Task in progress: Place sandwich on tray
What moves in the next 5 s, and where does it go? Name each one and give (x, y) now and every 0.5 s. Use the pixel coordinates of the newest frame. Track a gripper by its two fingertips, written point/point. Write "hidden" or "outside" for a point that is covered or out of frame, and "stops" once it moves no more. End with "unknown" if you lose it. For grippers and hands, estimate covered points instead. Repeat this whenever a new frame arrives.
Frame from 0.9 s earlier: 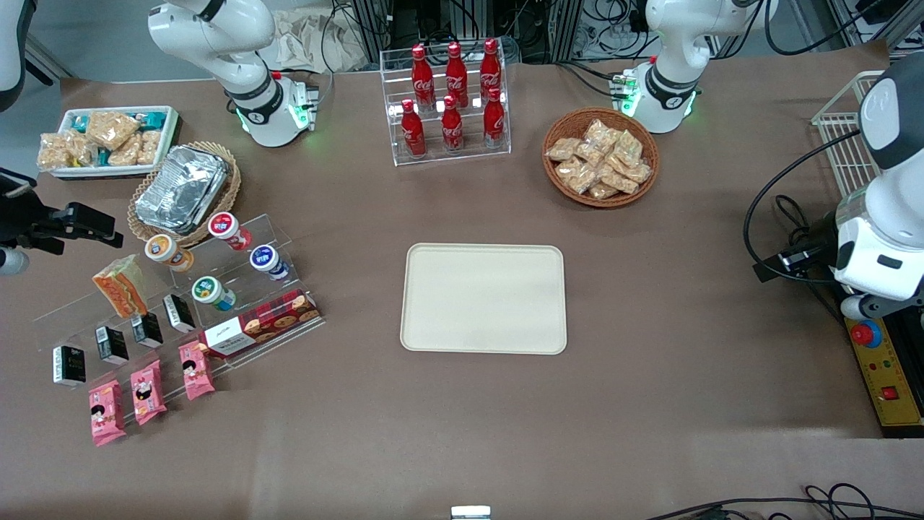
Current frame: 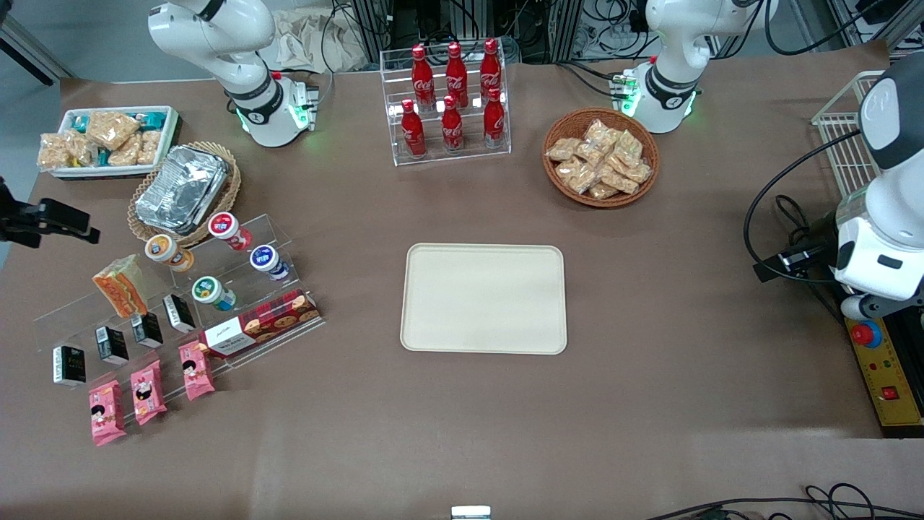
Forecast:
wrapped triangular sandwich: (124, 285) (124, 285) (124, 285) (124, 285) (124, 285) (124, 285) (124, 285) (118, 289) (109, 294) (183, 285) (309, 270)
gripper: (45, 242)/(98, 238) (5, 237)/(59, 224) (28, 246)/(79, 232) (63, 268)/(109, 252) (89, 283)/(132, 267) (87, 289)/(130, 273) (92, 292)/(131, 277) (104, 290)/(122, 283) (86, 295)/(103, 287) (160, 284)/(175, 271) (289, 260)/(300, 246)

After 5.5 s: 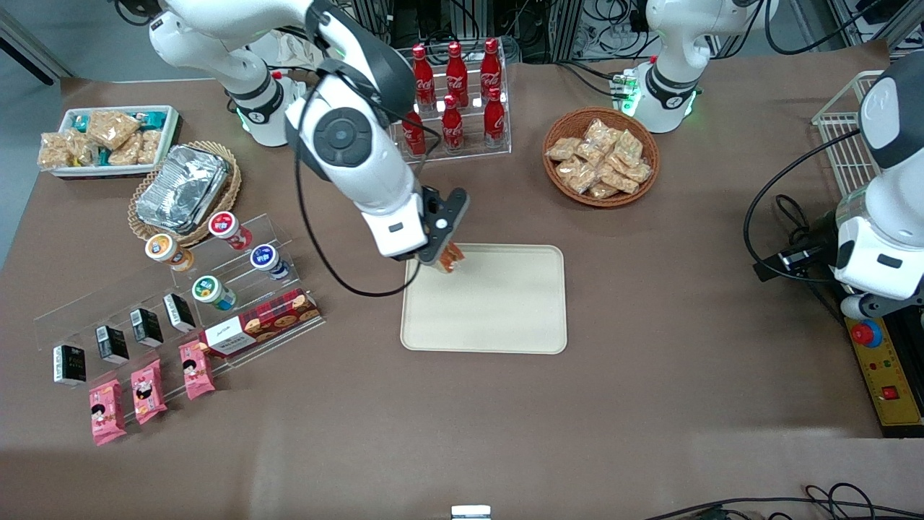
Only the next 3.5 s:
wrapped triangular sandwich: (445, 254) (450, 278) (456, 301) (461, 322) stops
gripper: (422, 249)/(431, 234) (449, 287)/(456, 273) (457, 317)/(462, 304) (461, 322)/(464, 308) (464, 325)/(468, 306) (459, 334)/(469, 298) (402, 309)/(423, 269) (293, 299)/(330, 260)

